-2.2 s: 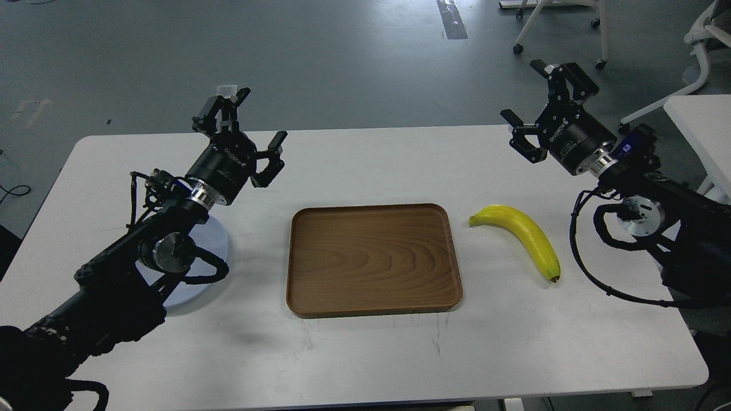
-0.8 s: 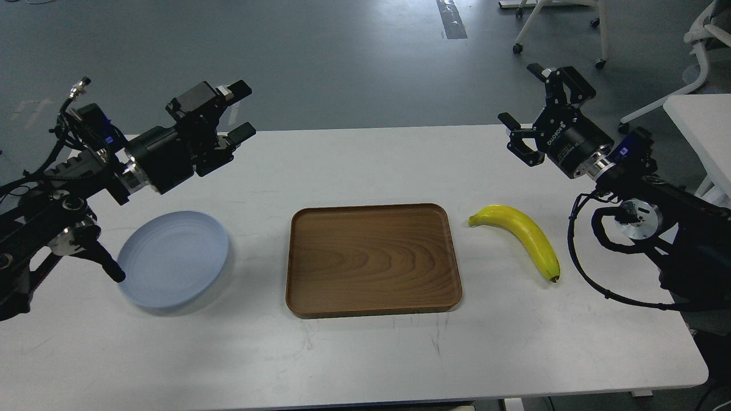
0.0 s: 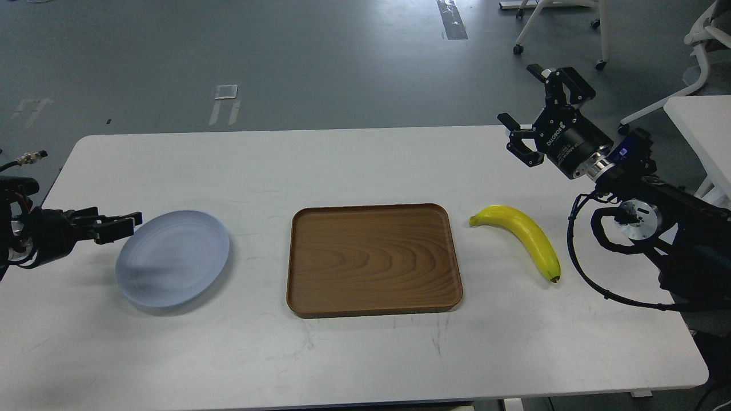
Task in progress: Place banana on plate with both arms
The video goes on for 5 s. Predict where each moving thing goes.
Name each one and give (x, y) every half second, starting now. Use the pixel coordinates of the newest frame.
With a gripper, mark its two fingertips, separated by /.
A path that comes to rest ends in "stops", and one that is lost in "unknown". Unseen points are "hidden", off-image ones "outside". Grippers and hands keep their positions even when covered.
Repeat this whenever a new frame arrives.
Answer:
light blue plate: (174, 258) (174, 258) (174, 251) (174, 242) (218, 204) (316, 212) (373, 245) (378, 251) stops
robot's left gripper: (145, 210)/(106, 207) (131, 250)/(96, 250) (125, 254)/(123, 254) (124, 251)/(124, 251) (160, 160)/(160, 160) (291, 176)/(291, 176) (350, 209)/(350, 209) (357, 226)/(331, 210) (369, 165)/(337, 168) (271, 29)/(288, 78) (231, 21)/(262, 72)
robot's right gripper: (532, 68)/(503, 113) (534, 66)/(504, 112) (533, 68)/(504, 113) (532, 69)/(503, 114) (533, 69)/(504, 114) (537, 17)/(505, 67) outside/(500, 45) outside/(502, 50) (543, 5)/(513, 57) (496, 52)/(498, 95) (486, 157)/(520, 160)

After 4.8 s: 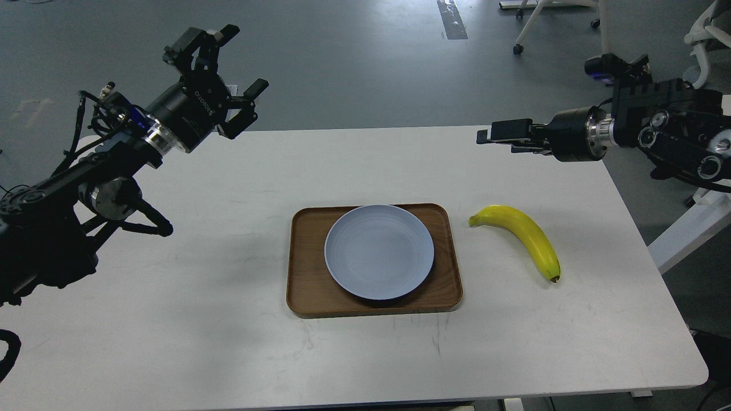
yellow banana: (524, 235) (524, 235) (524, 235) (524, 235) (523, 221) (517, 198) (433, 208) (384, 218) (395, 228) (386, 238) (386, 239)
robot's left gripper: (229, 22)/(260, 72) (237, 25)/(268, 76) (240, 29)/(270, 80) (232, 32)/(263, 82) (232, 36)/(263, 85) (231, 34)/(262, 84) (219, 25)/(252, 76) (215, 23)/(249, 74) (212, 28)/(245, 79) (205, 24)/(239, 75) (201, 27)/(236, 78)
robot's right gripper: (479, 133)/(509, 146) (509, 203)/(545, 193) (507, 221)/(542, 204) (504, 244)/(537, 225) (517, 245)/(523, 241) (520, 203)/(524, 201) (393, 202)/(397, 200) (384, 224)/(390, 221) (392, 235)/(407, 229) (380, 234)/(414, 223) (338, 156)/(372, 167)

